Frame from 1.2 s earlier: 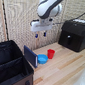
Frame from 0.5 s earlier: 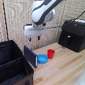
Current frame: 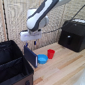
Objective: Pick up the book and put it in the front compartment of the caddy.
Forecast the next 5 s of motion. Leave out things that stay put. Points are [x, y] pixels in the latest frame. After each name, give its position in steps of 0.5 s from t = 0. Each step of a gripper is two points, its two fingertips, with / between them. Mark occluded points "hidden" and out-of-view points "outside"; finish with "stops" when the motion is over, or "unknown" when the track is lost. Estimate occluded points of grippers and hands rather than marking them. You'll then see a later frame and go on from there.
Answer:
dark blue book: [30, 56] [30, 56] [30, 56] [30, 56] [31, 56] [32, 51] [34, 44] [37, 36] [35, 32] [32, 31] [27, 32]
gripper: [35, 44]/[28, 46] [33, 49]/[26, 50] [34, 52]/[27, 54] [33, 52]/[27, 54] [31, 53]/[29, 53] [31, 48]/[29, 48] [34, 39]/[32, 39] [38, 31]/[35, 31] [39, 26]/[37, 26] [36, 26]/[34, 26] [32, 27]/[30, 27]

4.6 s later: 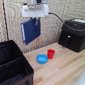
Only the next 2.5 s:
dark blue book: [31, 31] [26, 32] [20, 37] [14, 44] [9, 55] [8, 63]
gripper: [36, 26]/[34, 26] [31, 27]/[29, 27] [26, 29]/[25, 29] [21, 36]/[19, 35] [15, 46]/[14, 46] [16, 57]/[14, 56]

